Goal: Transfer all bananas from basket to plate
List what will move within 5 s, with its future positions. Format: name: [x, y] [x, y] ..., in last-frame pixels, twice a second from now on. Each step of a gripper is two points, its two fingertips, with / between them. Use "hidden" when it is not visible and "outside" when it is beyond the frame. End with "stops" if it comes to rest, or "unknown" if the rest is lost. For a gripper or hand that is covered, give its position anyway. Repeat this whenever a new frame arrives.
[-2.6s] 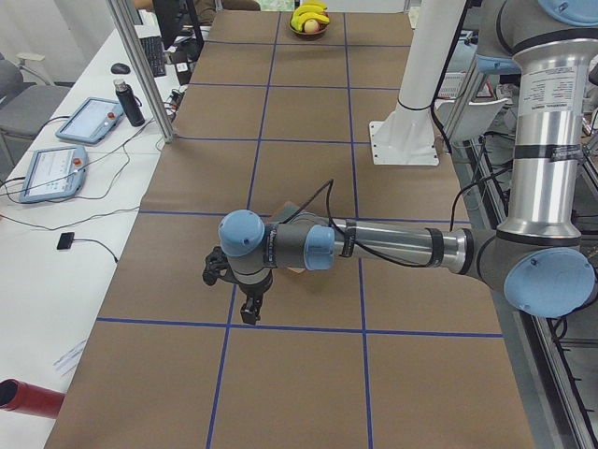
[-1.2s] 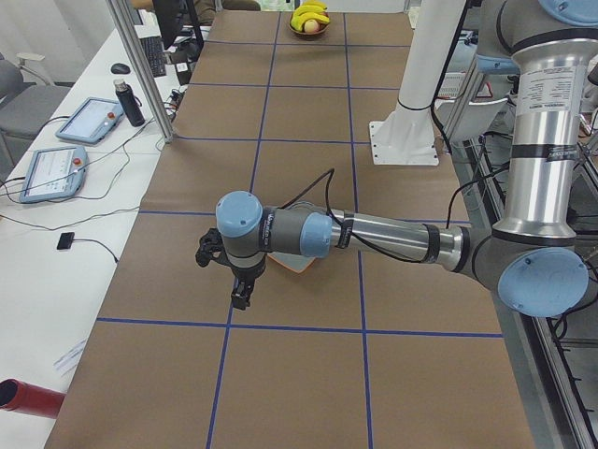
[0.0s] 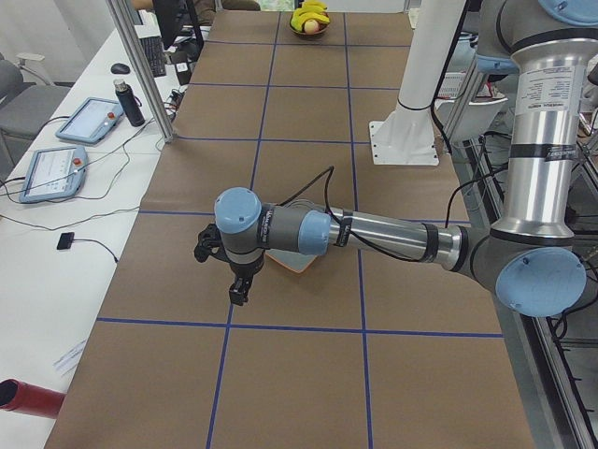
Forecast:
yellow banana: [306, 11] [303, 12] [301, 12] [299, 12] [295, 9] [289, 6] [279, 2] [269, 18] [260, 43] [256, 69] [261, 94]
robot's left gripper: [244, 300]/[258, 269] [245, 301]/[259, 270] [245, 301]/[258, 270] [244, 300]/[258, 269] [245, 302]/[259, 270] [245, 301]/[259, 271] [233, 295]/[251, 265] [214, 274]/[236, 248] [206, 258]/[229, 235] [212, 226]/[230, 201] [233, 174]/[245, 149]
robot's right gripper: [300, 11]/[297, 3] [303, 13]/[302, 6] [304, 14]/[303, 7] [303, 16]/[303, 11] [300, 14]/[300, 10] [293, 8]/[292, 5] [282, 1]/outside [263, 7]/[263, 3] [253, 35]/[254, 32] [251, 76]/[254, 75] [256, 93]/[260, 93]

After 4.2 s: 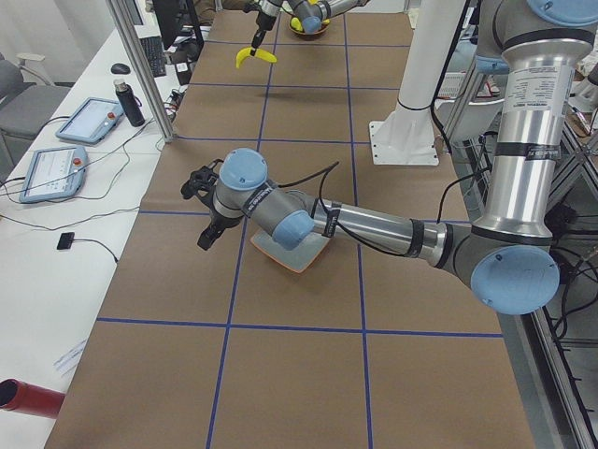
yellow banana: [255, 54] [258, 82] [265, 105] [267, 112] [268, 115] [270, 116] [275, 134] [280, 152] [285, 171] [285, 197] [284, 223]
robot's left gripper: [207, 246]/[229, 222] [220, 201]/[234, 176] [246, 157]/[256, 132] [270, 138]/[280, 114] [282, 129]/[293, 106] [286, 122]/[292, 109] [287, 122]/[292, 112] [290, 136]/[294, 127] [303, 173]/[306, 163] [310, 209]/[315, 200] [303, 231]/[307, 221]
robot's right gripper: [251, 55]/[253, 53] [253, 85]/[256, 84] [258, 102]/[263, 102] [263, 115]/[268, 114] [268, 116]/[272, 116] [271, 115]/[275, 115] [273, 108]/[279, 108] [270, 95]/[276, 94] [258, 85]/[264, 80] [255, 60]/[259, 54] [259, 39]/[260, 32]

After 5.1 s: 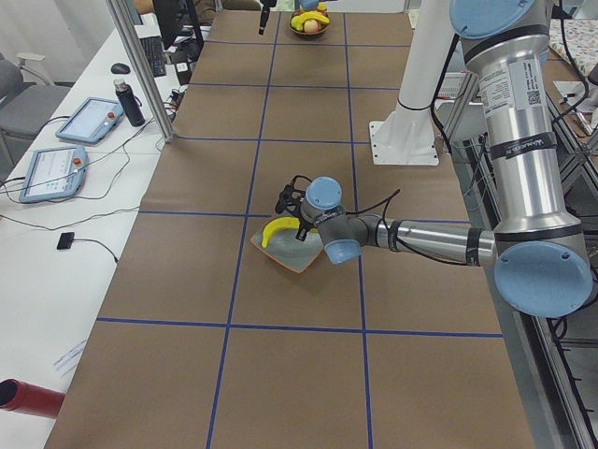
yellow banana: [284, 225] [278, 234] [284, 237] [291, 238] stops
robot's left gripper: [301, 232]/[306, 223] [294, 242]/[299, 233] [292, 244]/[300, 231] [292, 242]/[303, 224] [277, 235]/[290, 212] [265, 235]/[278, 211] [261, 234]/[274, 211] stops
robot's right gripper: [259, 37]/[261, 30] [266, 28]/[266, 20] [267, 25]/[266, 17] [267, 25]/[267, 16] [279, 18]/[277, 8] [296, 9]/[292, 2] [301, 16]/[296, 9] [300, 25]/[295, 18] [300, 25]/[295, 18] [307, 26]/[301, 19] [309, 26]/[302, 19]

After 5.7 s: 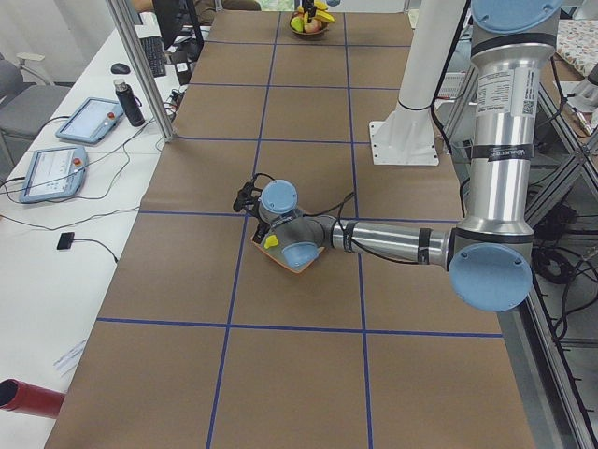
yellow banana: [318, 15] [315, 11] [312, 7] [305, 9] [287, 26] [280, 52] [280, 84] [287, 100] [297, 111] stops
robot's left gripper: [259, 236]/[272, 213] [258, 239]/[271, 216] [257, 241]/[270, 218] [257, 242]/[270, 218] [254, 234]/[267, 210] [244, 204]/[254, 180] [244, 162]/[255, 139] [263, 140]/[275, 118] [285, 132]/[298, 111] [298, 130]/[311, 110] [302, 127]/[313, 109]
robot's right gripper: [307, 25]/[303, 21] [303, 22]/[300, 19] [297, 17]/[295, 13] [286, 10]/[283, 7] [270, 27]/[269, 24] [261, 56]/[261, 53] [260, 89]/[262, 87] [267, 104]/[268, 102] [276, 111]/[276, 111] stops

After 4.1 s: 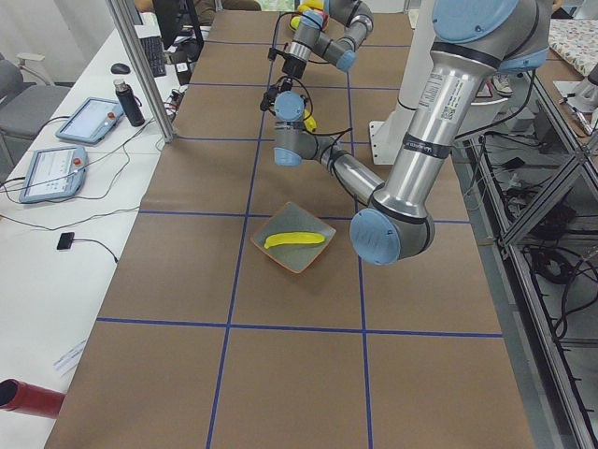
yellow banana: [299, 113] [300, 112] [301, 111] [303, 109] [301, 113] [300, 116] [295, 163] [293, 195] [290, 223] [290, 234] [291, 242]
robot's left gripper: [289, 130]/[302, 109] [299, 130]/[312, 110] [302, 126]/[314, 109] [308, 121]/[315, 112] [309, 124]/[315, 114] [308, 134]/[315, 124] [306, 176]/[311, 166] [305, 217]/[308, 206] [305, 233]/[308, 221] [301, 244]/[307, 222] [292, 236]/[298, 210]
robot's right gripper: [277, 112]/[277, 112] [279, 111]/[279, 111] [279, 110]/[279, 111] [279, 110]/[279, 111] [278, 106]/[277, 108] [270, 98]/[270, 99] [260, 90]/[261, 87] [256, 76]/[256, 70] [254, 64]/[254, 57] [254, 62]/[254, 55] [256, 56]/[256, 49]

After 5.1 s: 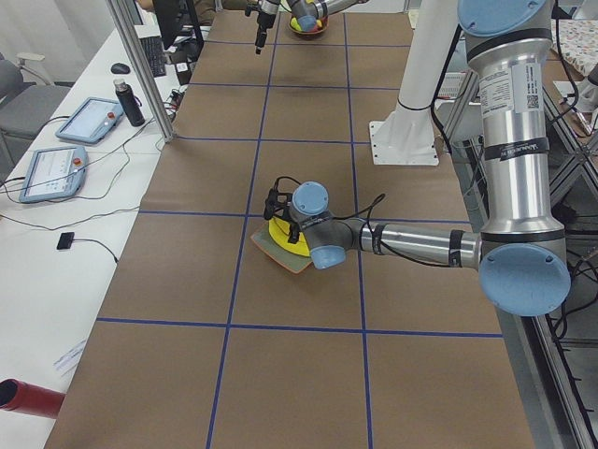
robot's left gripper: [290, 234]/[296, 208] [277, 220]/[285, 194] [273, 217]/[280, 191] [270, 214]/[279, 188] [270, 212]/[278, 187] stops
robot's right gripper: [257, 55]/[256, 48] [273, 36]/[270, 27] [294, 9]/[290, 1] [313, 4]/outside [316, 4]/outside [312, 3]/outside [310, 5]/[316, 0] [310, 10]/[315, 4] [312, 12]/[317, 6] [312, 12]/[314, 9] [307, 8]/[309, 5]

